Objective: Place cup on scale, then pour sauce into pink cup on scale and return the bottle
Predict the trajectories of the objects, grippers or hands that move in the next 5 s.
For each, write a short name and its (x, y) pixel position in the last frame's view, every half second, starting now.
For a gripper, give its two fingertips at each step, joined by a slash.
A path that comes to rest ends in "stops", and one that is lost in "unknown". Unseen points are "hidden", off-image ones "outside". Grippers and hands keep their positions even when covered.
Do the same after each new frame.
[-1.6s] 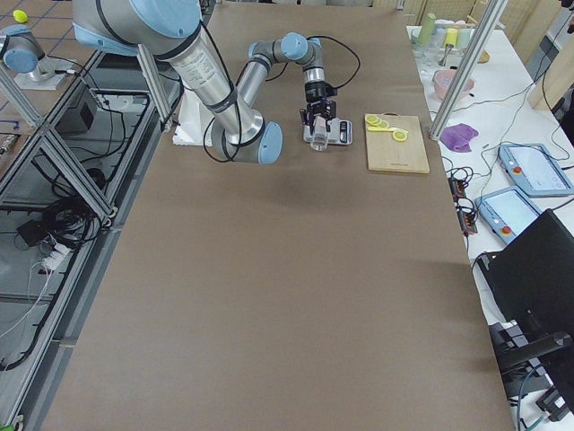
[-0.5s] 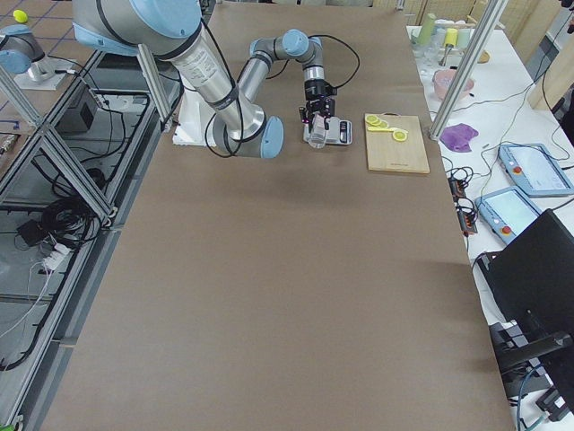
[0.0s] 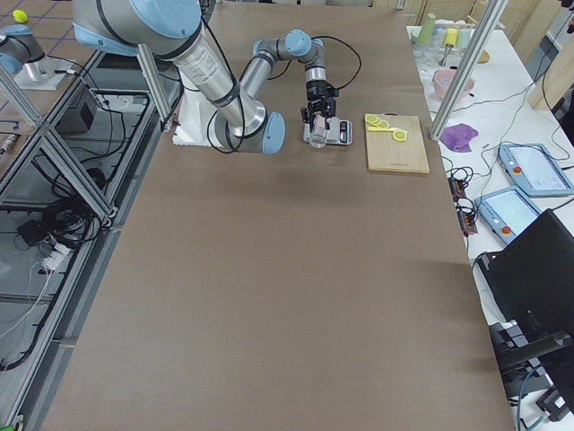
clear glass sauce bottle: (318, 130) (317, 128) (316, 126) (315, 124) (314, 123) (313, 122) stops
robot's right gripper: (313, 135)/(327, 131) (313, 133)/(326, 130) (310, 131)/(323, 127) (310, 128)/(323, 124) (309, 128)/(322, 124) (307, 128)/(320, 124) stops

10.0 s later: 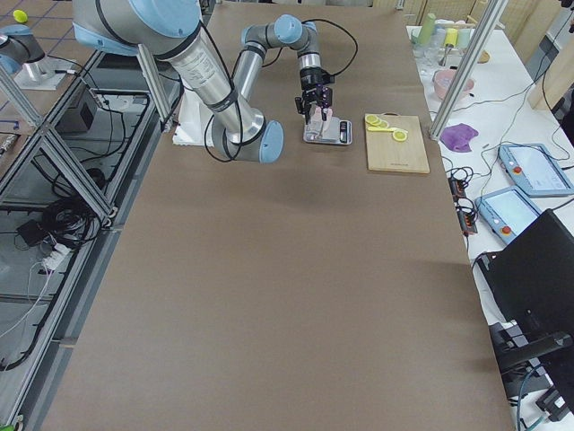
clear glass sauce bottle: (316, 119) (322, 126) (328, 134) (331, 140) (332, 147) (333, 155) (333, 163) (334, 173) (334, 184) (336, 192) (339, 196)
robot's right gripper: (309, 126)/(324, 123) (314, 134)/(329, 131) (321, 138)/(336, 137) (327, 146)/(343, 148) (327, 148)/(343, 152) (323, 154)/(339, 159) (324, 163)/(340, 169) (328, 171)/(342, 179) (324, 185)/(338, 193) (329, 192)/(344, 199) (331, 197)/(346, 204)

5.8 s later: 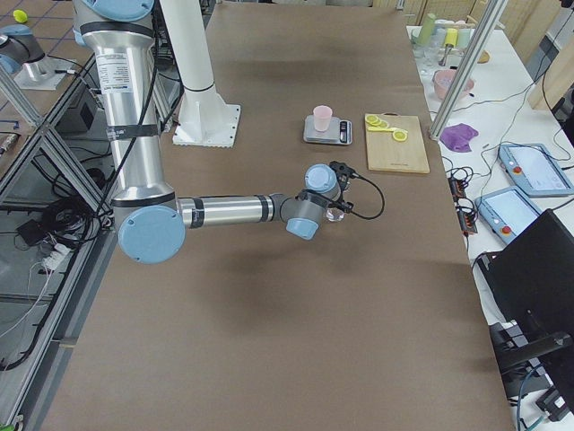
robot's right gripper: (329, 202)/(345, 209) (329, 203)/(344, 210) (329, 203)/(344, 211) (327, 201)/(343, 209) (326, 201)/(344, 210) (323, 200)/(345, 211) (323, 201)/(345, 212) (321, 206)/(342, 218) (318, 217)/(339, 231) (326, 240)/(345, 260) (346, 264)/(352, 294)

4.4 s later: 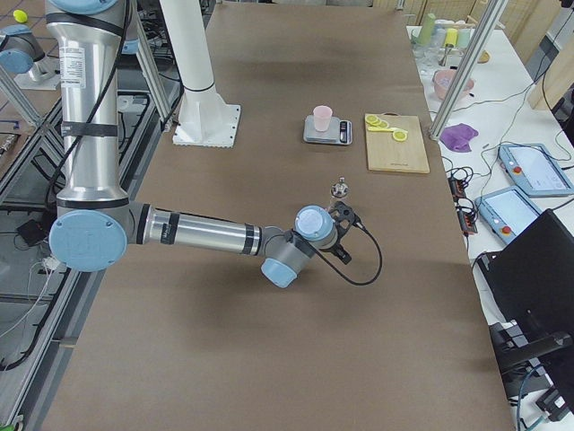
robot's right gripper: (324, 236)/(343, 256) (345, 261)/(352, 290) (343, 280)/(345, 313) (332, 284)/(337, 315) (307, 287)/(311, 318) (305, 288)/(309, 319) (306, 287)/(310, 318) (306, 287)/(310, 317) (307, 286)/(311, 317) stops

